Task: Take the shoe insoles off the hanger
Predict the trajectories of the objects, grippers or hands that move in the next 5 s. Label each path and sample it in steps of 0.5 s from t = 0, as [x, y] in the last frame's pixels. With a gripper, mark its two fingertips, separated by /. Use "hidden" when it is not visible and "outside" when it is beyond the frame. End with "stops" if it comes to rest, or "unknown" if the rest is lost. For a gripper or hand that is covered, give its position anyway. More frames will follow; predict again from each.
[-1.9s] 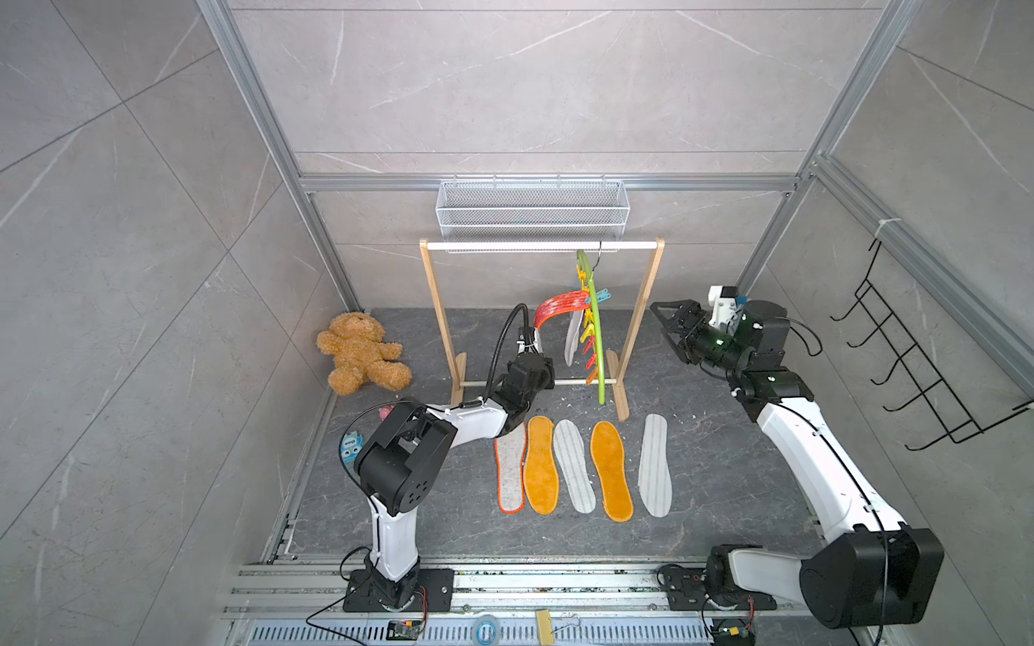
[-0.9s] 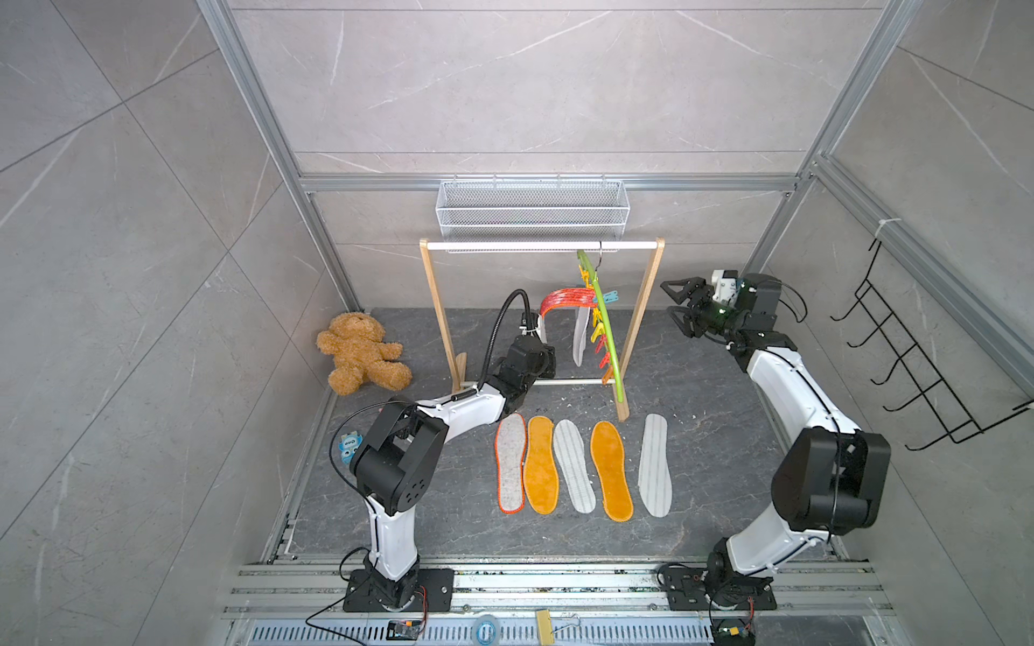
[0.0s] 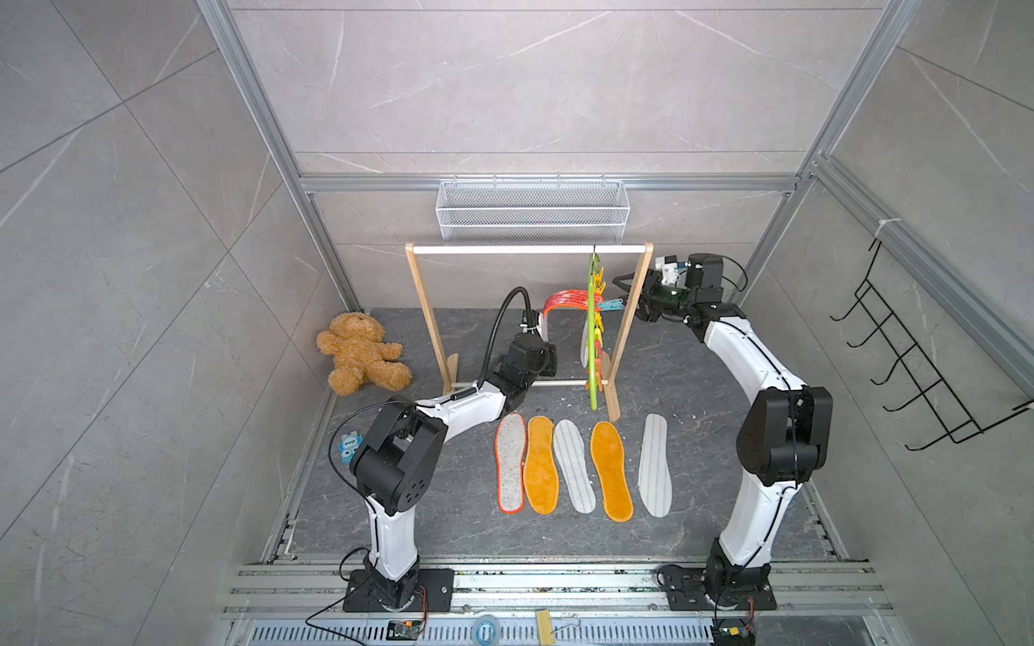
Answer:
robot's right gripper: [614, 281]/[619, 298] [611, 286]/[616, 303] [613, 290]/[618, 307] [612, 292]/[615, 306] [612, 299]/[616, 314] [612, 300]/[615, 310] [621, 292]/[627, 314] [629, 299]/[635, 320] [620, 300]/[624, 317] stops

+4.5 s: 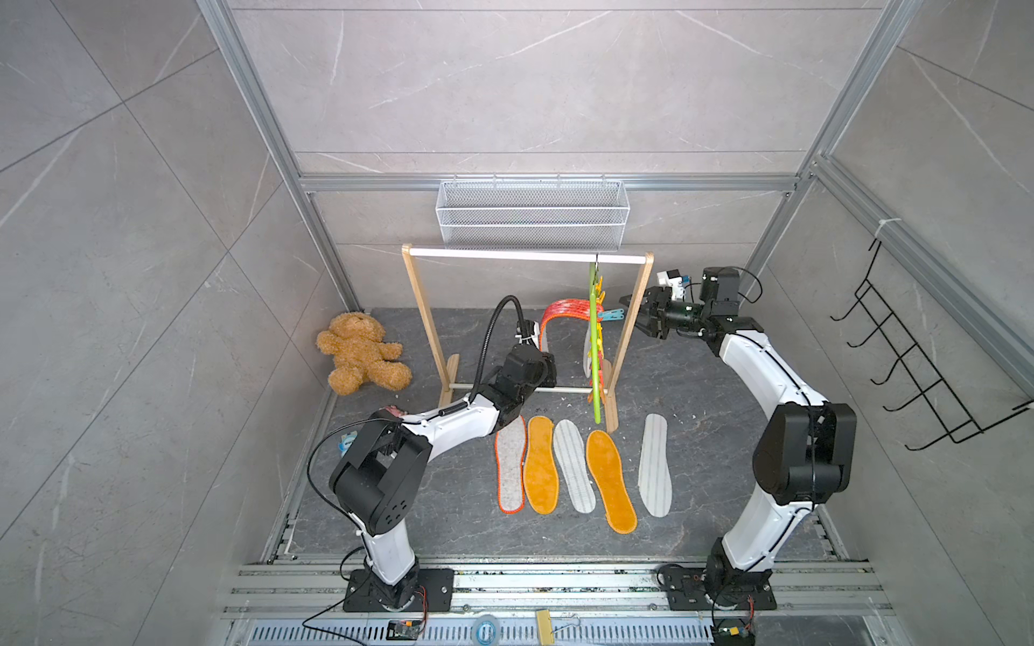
red insole: [562, 313] [564, 314] [565, 315] [565, 316] [560, 319] [557, 321] [531, 313] [518, 310] [513, 309] [509, 308] [504, 307]
blue clothes peg: [612, 315] [612, 315] [612, 316] [612, 315] [610, 315] [609, 315] [614, 313] [641, 307] [637, 320] [624, 338] [611, 357]
robot's left gripper: [547, 356]/[548, 356] [550, 360]/[552, 360] [551, 361]/[552, 361] [551, 362]/[552, 362] [541, 367]/[542, 367] [538, 369]/[540, 369] [536, 365]/[537, 365] [532, 364]/[533, 364] [526, 360]/[527, 360] stops
robot's right gripper: [619, 301]/[622, 315] [617, 304]/[620, 318] [614, 307]/[616, 317] [614, 307]/[615, 313] [614, 306]/[615, 312] [613, 306]/[614, 312] [618, 304]/[619, 309] [645, 300]/[645, 305] [671, 300]/[673, 305] [618, 339]/[621, 344] [613, 346]/[617, 350]

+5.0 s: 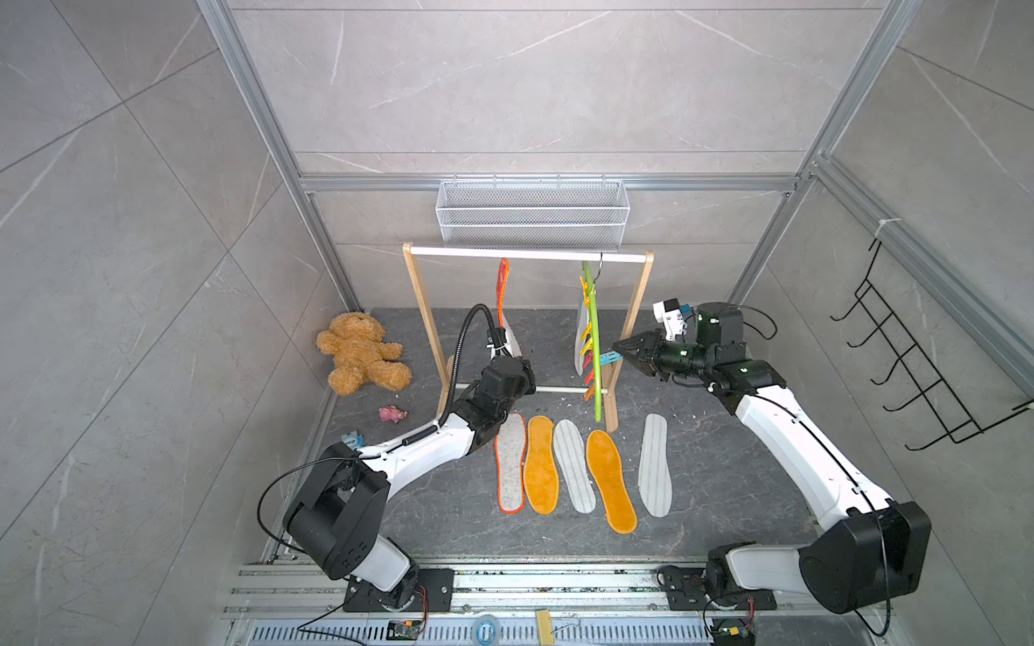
red insole: [504, 307] [504, 309] [504, 311] [504, 314] [512, 319] [512, 320] [511, 322] [497, 331] [467, 369] [460, 422] [467, 448]
blue clothes peg: [611, 357] [605, 358] [599, 358] [594, 357] [593, 354] [594, 352] [592, 355] stops
robot's left gripper: [520, 360]/[521, 360] [519, 361]/[521, 360] [519, 364]/[520, 364] [520, 367]/[522, 366] [529, 373]/[530, 373] [530, 373]/[531, 373] [529, 376]/[530, 376] [521, 382]/[522, 381] [482, 426]/[483, 426] [466, 489]/[467, 489] [472, 504]/[473, 504]
robot's right gripper: [613, 346]/[617, 350] [609, 350]/[612, 354] [603, 350]/[606, 353] [601, 346]/[604, 349] [598, 344]/[601, 348] [597, 343]/[600, 347] [591, 344]/[595, 349] [595, 344]/[613, 360] [644, 339]/[667, 356] [637, 371]/[660, 388] [638, 378]/[661, 395]

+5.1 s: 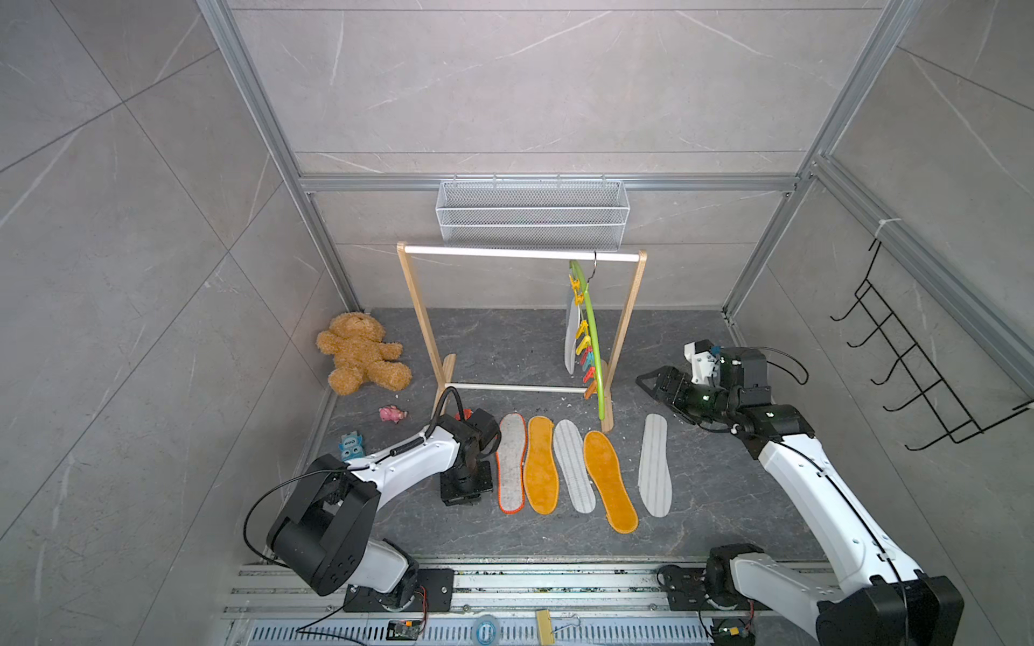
white insole: [572, 338] [572, 338] [573, 338] [573, 339] [573, 338] [574, 338] [574, 338] [574, 336] [572, 332] [567, 328] [556, 313]
robot's left gripper: [473, 504]/[475, 503] [478, 502]/[480, 502] [465, 501]/[489, 497] [468, 435]/[494, 431] [505, 378]/[536, 381] [545, 378]/[568, 382] [564, 371]/[584, 374] [565, 373]/[585, 373] [571, 370]/[580, 370] [566, 369]/[568, 369] [553, 362]/[554, 362]
robot's right gripper: [637, 380]/[660, 396] [635, 380]/[656, 396] [637, 378]/[659, 395] [653, 359]/[675, 380] [659, 337]/[679, 362] [665, 336]/[682, 364] [663, 338]/[678, 367] [661, 334]/[675, 362] [659, 330]/[670, 359] [659, 309]/[667, 337] [653, 293]/[659, 317]

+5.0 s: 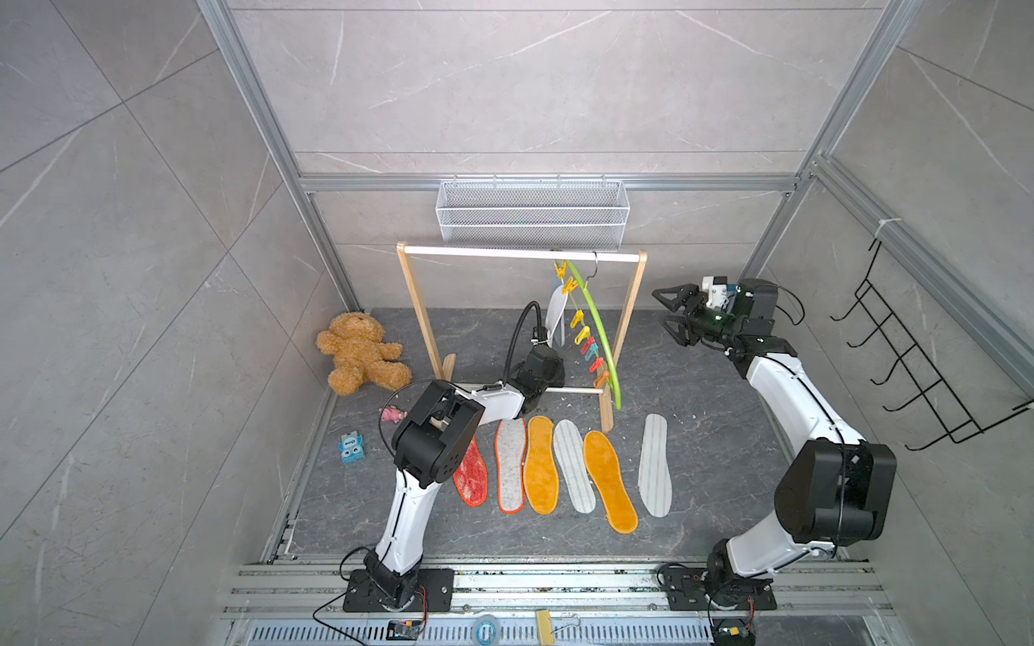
white insole: [556, 313] [549, 305] [558, 304] [563, 304] [563, 303] [561, 302] [545, 304] [533, 306] [528, 304] [518, 313] [518, 327]
light grey insole: [561, 317] [553, 313] [576, 321] [587, 326] [587, 326] [585, 326] [579, 326] stops
robot's left gripper: [553, 362]/[554, 362] [541, 358]/[542, 358] [540, 356]/[541, 356] [541, 353]/[542, 353] [541, 350]/[542, 351] [540, 354]/[541, 354] [527, 356]/[528, 356] [519, 361]/[521, 361] [517, 358]/[518, 358] [512, 366]/[513, 366] [519, 380]/[520, 380]
robot's right gripper: [653, 293]/[659, 317] [626, 280]/[634, 305] [610, 281]/[618, 301] [602, 282]/[608, 298] [599, 286]/[604, 297] [598, 290]/[600, 296] [594, 292]/[596, 296] [588, 290]/[590, 294] [586, 287]/[594, 303] [627, 283]/[638, 308] [647, 301]/[661, 321]

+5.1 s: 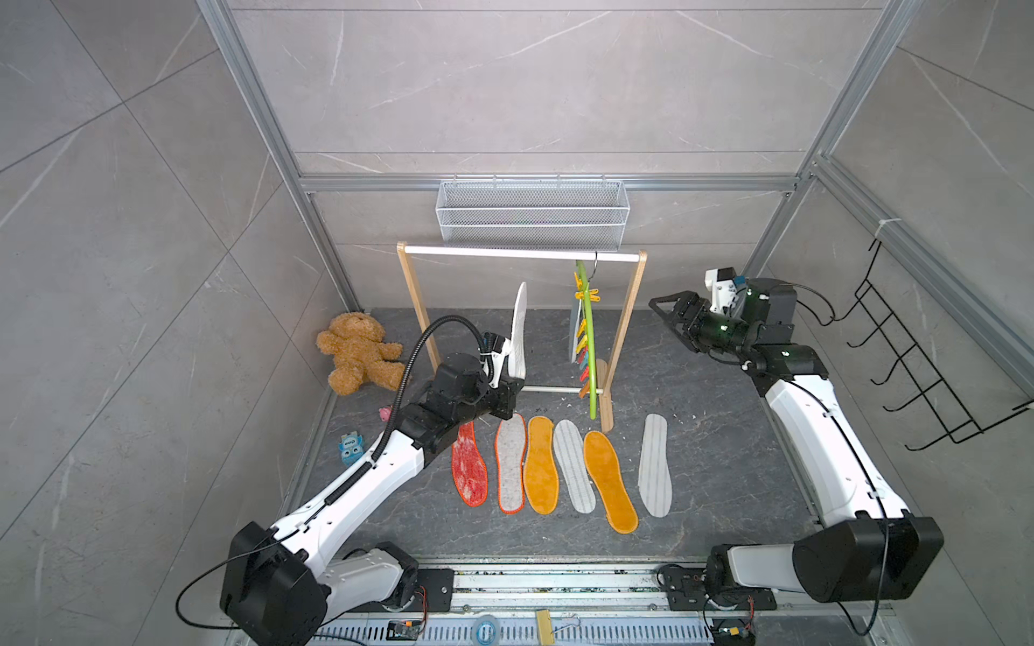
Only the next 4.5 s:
white insole: [519, 329] [538, 292] [546, 290] [555, 287] [589, 289] [688, 312] [689, 384] [691, 443] [693, 449] [693, 454]
robot's left gripper: [522, 383]/[523, 384] [555, 363]/[556, 363] [573, 367]/[574, 367] [572, 367]/[573, 367] [537, 351]/[563, 369] [481, 380]/[520, 385] stops
robot's right gripper: [650, 302]/[665, 321] [609, 318]/[616, 318] [581, 327]/[583, 322] [572, 327]/[572, 326] [600, 321]/[601, 320] [695, 351]/[697, 352] [697, 447]/[699, 448] [688, 453]/[690, 454] [685, 462]/[687, 463] [679, 464]/[692, 472]

